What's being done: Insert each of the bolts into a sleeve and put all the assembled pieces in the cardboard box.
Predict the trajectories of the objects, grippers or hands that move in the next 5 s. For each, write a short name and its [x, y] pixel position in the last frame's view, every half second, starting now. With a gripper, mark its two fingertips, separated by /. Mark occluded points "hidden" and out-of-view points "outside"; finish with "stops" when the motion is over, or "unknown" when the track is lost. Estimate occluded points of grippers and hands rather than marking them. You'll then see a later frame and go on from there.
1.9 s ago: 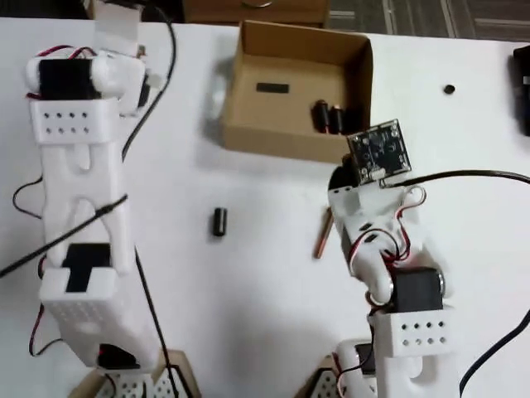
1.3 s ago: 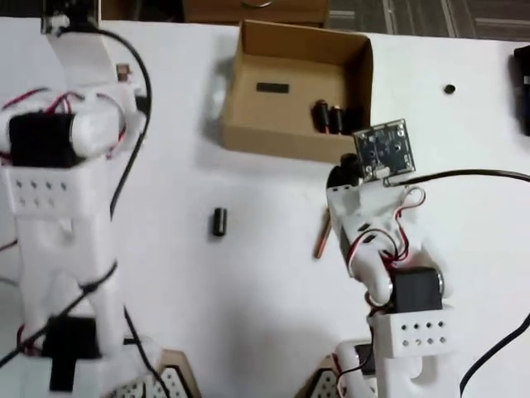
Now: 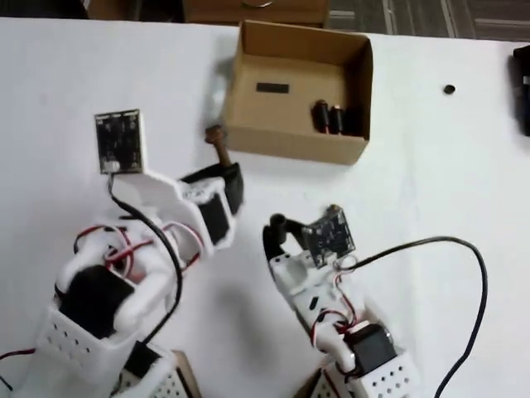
rusty bolt: [224, 163] [257, 179] [261, 187] [258, 192] [259, 200] [263, 210] [267, 220] [266, 232] [303, 226] [329, 197] [341, 157]
black sleeve: [278, 229] hidden hidden hidden hidden hidden [268, 234] hidden [323, 221] hidden hidden
left gripper: [219, 167]/[235, 164] [250, 178]/[266, 179] [253, 184]/[269, 186] [250, 189]/[266, 192] [252, 195]/[267, 200] [255, 202]/[271, 209] [259, 209]/[275, 217] [253, 197]/[296, 216] [208, 176]/[232, 184] [183, 193]/[194, 195] [178, 237]/[188, 239]
right gripper: [268, 227]/[287, 223] [255, 239]/[273, 233] [252, 240]/[269, 233] [251, 238]/[269, 232] [253, 236]/[271, 230] [256, 235]/[274, 228] [259, 233]/[278, 227] [259, 235]/[278, 229] [293, 217]/[314, 216] [318, 189]/[339, 189] [332, 157]/[350, 156]

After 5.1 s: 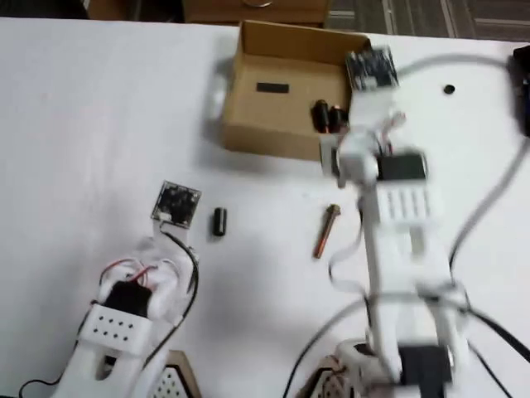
rusty bolt: [343, 149] [333, 121] hidden hidden hidden hidden hidden [310, 119] stops
left gripper: [177, 245]/[187, 248] [173, 245]/[183, 247] [172, 244]/[182, 246] [172, 244]/[182, 246] [172, 244]/[182, 246] [172, 244]/[182, 246] [154, 244]/[164, 245] [108, 243]/[118, 241] [102, 244]/[112, 242] [96, 245]/[106, 242] [93, 245]/[103, 242]
right gripper: [335, 151]/[352, 149] [321, 120]/[338, 118] [310, 123]/[326, 121] [302, 122]/[319, 121] [303, 126]/[321, 124] [305, 129]/[324, 127] [289, 143]/[310, 139] [243, 175]/[263, 170] [225, 193]/[247, 189] [207, 212]/[232, 209] [200, 224]/[225, 222]

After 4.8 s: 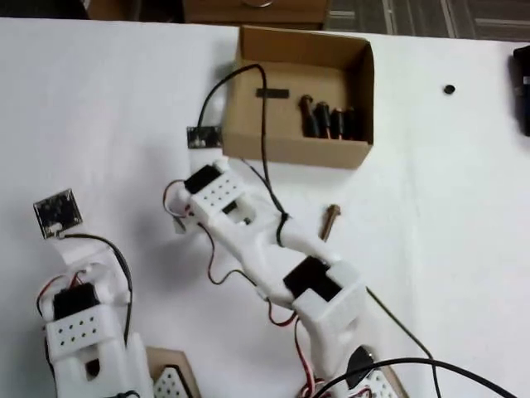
rusty bolt: [326, 231] [326, 231] [326, 231] [326, 231] [324, 231] [324, 231] [324, 231] [324, 231] [325, 231] [326, 224] [303, 174]
black sleeve: hidden [219, 221] [219, 221] hidden hidden hidden hidden [429, 196] [431, 194] [430, 193] [392, 188]
left gripper: [93, 245]/[103, 242] [93, 245]/[103, 242] [93, 245]/[103, 242] [125, 235]/[137, 234] [180, 218]/[195, 222] [227, 212]/[246, 219] [271, 213]/[293, 223] [315, 215]/[339, 227] [320, 220]/[336, 228] [323, 216]/[335, 222] [299, 167]/[312, 173]
right gripper: [196, 223]/[223, 221] [206, 227]/[229, 224] [212, 228]/[229, 225] [239, 205]/[255, 204] [284, 167]/[299, 167] [328, 162]/[344, 162] [373, 177]/[390, 178] [417, 192]/[436, 194] [418, 191]/[437, 192] [417, 190]/[436, 191] [379, 187]/[399, 185]

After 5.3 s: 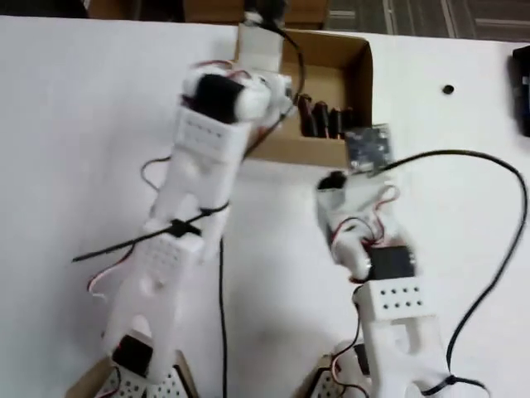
rusty bolt: [268, 118] [240, 139] [204, 166] [167, 192] [175, 194] [187, 195] [189, 200] [196, 205] [211, 210] [221, 211] [292, 161]
black sleeve: [338, 180] [309, 180] [268, 209] [228, 238] [213, 239] [209, 240] [209, 240] [213, 236] [220, 224] [223, 213] [292, 159]
left gripper: [264, 111]/[277, 116] [235, 131]/[249, 135] [197, 157]/[212, 158] [159, 182]/[175, 180] [167, 183]/[183, 181] [178, 182]/[195, 181] [180, 188]/[196, 186] [187, 193]/[207, 193] [200, 198]/[233, 201] [190, 185]/[245, 190] [139, 168]/[161, 165]
right gripper: [325, 181]/[346, 177] [298, 181]/[320, 177] [258, 211]/[278, 204] [218, 240]/[237, 231] [203, 242]/[222, 232] [199, 244]/[217, 232] [199, 244]/[217, 233] [203, 240]/[222, 228] [213, 227]/[231, 216] [213, 213]/[233, 204] [280, 154]/[302, 151]

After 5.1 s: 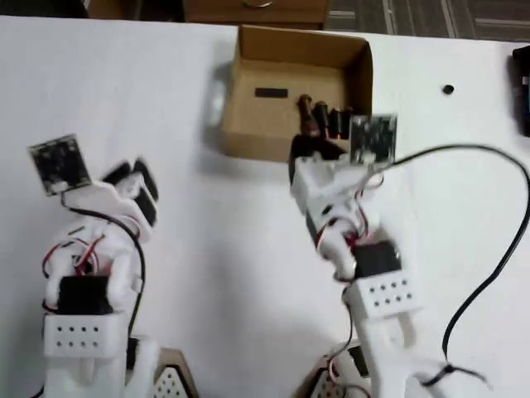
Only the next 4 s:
rusty bolt: [310, 148] [299, 121] hidden hidden hidden hidden [260, 135] stops
black sleeve: [309, 146] hidden hidden hidden hidden hidden [254, 129] stops
left gripper: [128, 164]/[140, 159] [145, 220]/[157, 220] [147, 226]/[157, 227] [145, 222]/[155, 223] [149, 226]/[159, 227] [159, 236]/[169, 238] [169, 247]/[179, 249] [169, 251]/[179, 254] [167, 253]/[177, 255]
right gripper: [297, 139]/[319, 138] [290, 119]/[308, 117] [289, 121]/[306, 119] [284, 126]/[303, 124] [288, 142]/[308, 139] [314, 181]/[334, 178] [341, 219]/[359, 216] [346, 249]/[362, 247] [345, 266]/[360, 264]

